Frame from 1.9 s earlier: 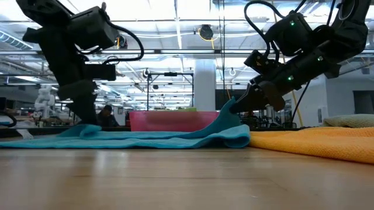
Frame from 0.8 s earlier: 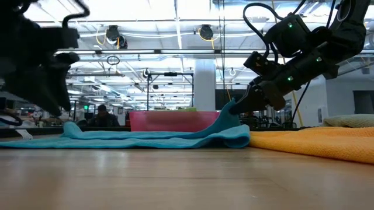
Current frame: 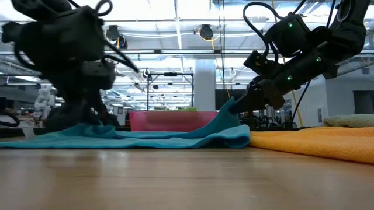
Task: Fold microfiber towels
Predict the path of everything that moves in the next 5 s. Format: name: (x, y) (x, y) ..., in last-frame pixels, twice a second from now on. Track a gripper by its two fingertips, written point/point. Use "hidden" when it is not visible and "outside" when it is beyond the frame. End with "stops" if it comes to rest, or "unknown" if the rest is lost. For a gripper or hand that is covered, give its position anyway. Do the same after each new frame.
blue microfiber towel: (146, 136) (146, 135) (146, 135) (146, 135) (146, 135) (146, 135) (146, 135) (146, 135) (148, 133) (150, 123) (147, 92)
robot's left gripper: (104, 114)/(99, 125) (119, 106)/(117, 112) (103, 95)/(99, 100) (113, 108)/(109, 119) (110, 114)/(108, 125) (108, 114)/(106, 122) (110, 121)/(110, 121) (113, 117)/(108, 127) (114, 127)/(113, 128) (106, 94)/(106, 95) (84, 4)/(84, 4)
robot's right gripper: (229, 112)/(229, 112) (229, 111)/(229, 111) (228, 110)/(228, 110) (227, 110)/(227, 110) (227, 110)/(227, 110) (227, 110)/(227, 110) (227, 109)/(227, 109) (227, 109)/(227, 109) (227, 109)/(227, 109) (218, 81)/(218, 81) (221, 2)/(221, 2)

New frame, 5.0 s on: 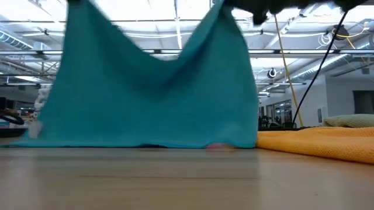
blue microfiber towel: (147, 92) (152, 46) (115, 113) (108, 71) (98, 104) (87, 115) (133, 94) (88, 130) (87, 130) (90, 122) (90, 118)
robot's left gripper: (84, 4)/(84, 4) outside (37, 59)/(37, 59) outside (32, 51)/(32, 51) (35, 51)/(34, 50) (38, 49)/(37, 49) (21, 47)/(21, 46) (16, 41)/(16, 40) (4, 55)/(4, 55) outside
robot's right gripper: (221, 2)/(221, 2) outside (190, 46)/(190, 46) outside (161, 7)/(161, 7) (156, 68)/(156, 68) outside (142, 67)/(142, 67) (139, 73)/(139, 73) (169, 67)/(169, 67) (172, 70)/(172, 70)

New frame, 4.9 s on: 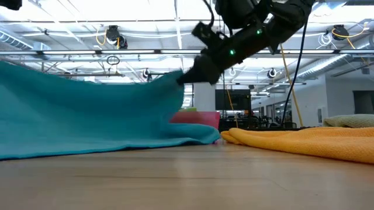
blue microfiber towel: (89, 119) (95, 114) (89, 120) (86, 125) (87, 130) (90, 135) (93, 137) (94, 139) (96, 139) (88, 140) (83, 141)
robot's right gripper: (178, 82)/(178, 82) (170, 59)/(170, 59) (173, 75)/(173, 75) (182, 94)/(182, 94) (185, 100)/(185, 100) (185, 103)/(185, 102) (184, 103)/(184, 103) (184, 104)/(183, 103) (192, 107)/(191, 106) (207, 117)/(205, 115) (183, 89)/(180, 90)

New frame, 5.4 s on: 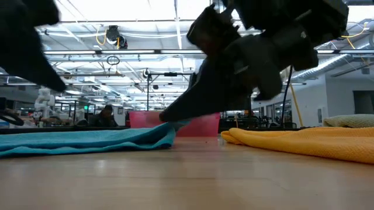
blue microfiber towel: (83, 141) (82, 142) (85, 142) (88, 142) (91, 142) (91, 141) (93, 140) (95, 140) (95, 140) (95, 140) (106, 132)
robot's left gripper: (65, 90)/(65, 90) (71, 151)/(71, 151) (63, 154)/(63, 154) (85, 138)/(85, 138) (134, 80)/(134, 80) (75, 161)/(74, 161) (92, 137)/(92, 137) (118, 107)/(118, 107) (140, 78)/(135, 74) (171, 130)/(165, 141) (178, 129)/(178, 129)
robot's right gripper: (164, 118)/(163, 118) (153, 131)/(153, 130) (177, 157)/(177, 156) (200, 105)/(199, 105) (205, 112)/(205, 112) (161, 112)/(161, 112) (159, 150)/(160, 150) (192, 104)/(190, 105) (208, 122)/(205, 122) (212, 131)/(205, 129) (215, 127)/(206, 123)

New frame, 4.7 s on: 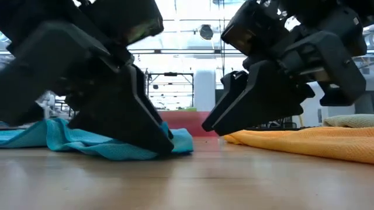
blue microfiber towel: (95, 140) (114, 127) (112, 123) (111, 118) (114, 119) (124, 128) (128, 129) (131, 128) (132, 128) stops
robot's left gripper: (170, 137)/(169, 146) (181, 87)/(181, 87) (160, 66)/(161, 66) (163, 63)/(164, 63) (169, 57)/(171, 56) (157, 62)/(159, 60) (156, 64)/(158, 62) (163, 60)/(165, 58) (167, 59)/(169, 57) (166, 60)/(169, 58) (170, 59)/(173, 57)
robot's right gripper: (215, 131)/(207, 128) (208, 117)/(201, 114) (183, 99)/(182, 98) (171, 93)/(172, 89) (174, 106)/(174, 106) (201, 135)/(200, 134) (209, 91)/(204, 96) (203, 122)/(204, 127) (200, 130)/(203, 135) (189, 107)/(190, 108) (181, 90)/(199, 102)

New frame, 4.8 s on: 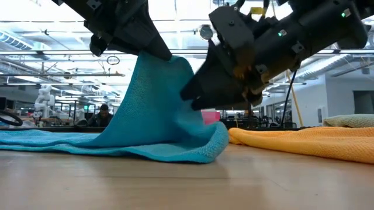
blue microfiber towel: (133, 127) (135, 127) (136, 127) (162, 127) (178, 126) (178, 122) (177, 121) (175, 122) (168, 126) stops
robot's left gripper: (168, 60)/(170, 58) (172, 58)/(174, 56) (172, 59)/(174, 57) (170, 64)/(171, 62) (187, 38)/(189, 34) (196, 32)/(197, 28) (196, 33)/(198, 29) (196, 33)/(198, 29) (191, 36)/(193, 32) (187, 42)/(189, 39) (188, 43)/(190, 40)
robot's right gripper: (183, 98)/(195, 107) (186, 110)/(202, 116) (198, 121)/(200, 122) (228, 102)/(228, 102) (248, 98)/(247, 100) (247, 44)/(245, 57) (238, 72)/(244, 81) (220, 108)/(229, 112) (222, 125)/(223, 125) (251, 109)/(250, 112) (245, 151)/(244, 149)

